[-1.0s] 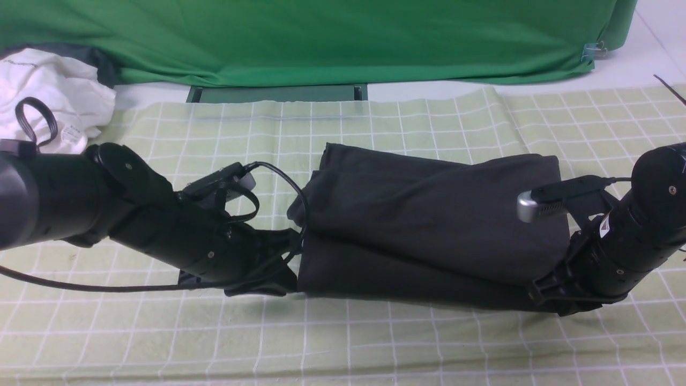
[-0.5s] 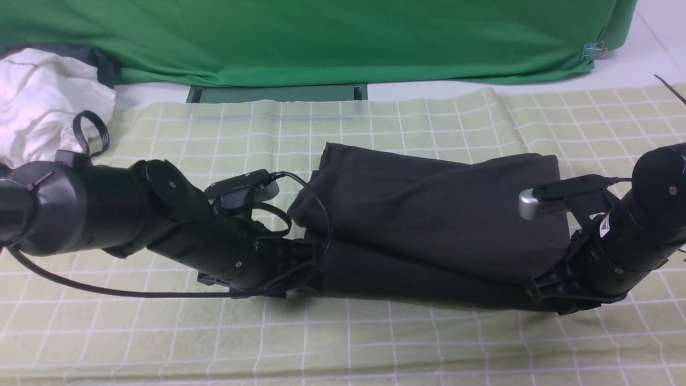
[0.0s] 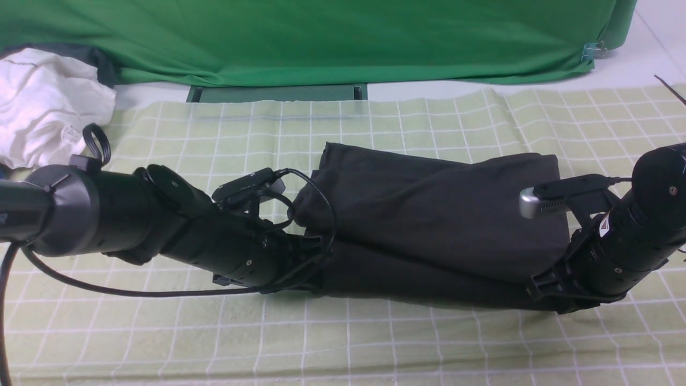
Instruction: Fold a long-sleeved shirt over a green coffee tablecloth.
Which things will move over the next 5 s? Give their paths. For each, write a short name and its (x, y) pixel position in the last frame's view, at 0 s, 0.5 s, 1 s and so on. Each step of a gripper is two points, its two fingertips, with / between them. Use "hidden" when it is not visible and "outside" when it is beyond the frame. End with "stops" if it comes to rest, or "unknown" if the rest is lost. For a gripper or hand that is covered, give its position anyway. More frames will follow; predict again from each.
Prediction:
dark long-sleeved shirt: (432, 228) (437, 270) stops
robot's left gripper: (315, 282)/(318, 282) (319, 350)/(320, 349) (312, 354)/(318, 354) (282, 229)/(314, 232) (278, 197)/(312, 199) (278, 183)/(312, 185) (276, 176)/(310, 178) (267, 120)/(302, 120) (267, 141)/(301, 143) (272, 147)/(305, 148) (211, 45)/(215, 45)
robot's right gripper: (557, 303)/(560, 302) (580, 336)/(583, 336) (573, 325)/(600, 316) (622, 252)/(629, 248) outside outside outside outside outside outside outside

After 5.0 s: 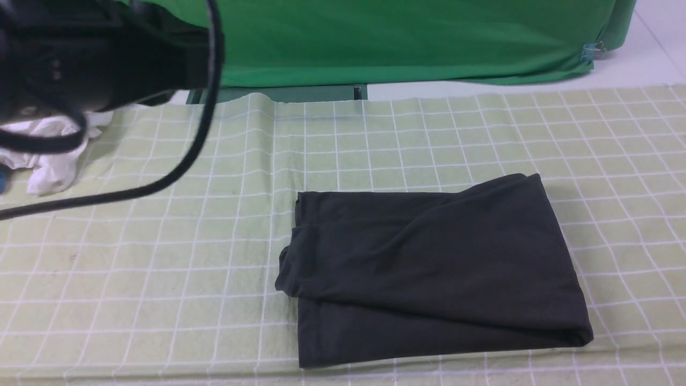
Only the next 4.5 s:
robot's left gripper: (211, 45)/(215, 45) (98, 115)/(99, 116) (78, 144)/(79, 145) (93, 176)/(95, 176) (3, 220)/(5, 220) outside (26, 323)/(28, 323) stops

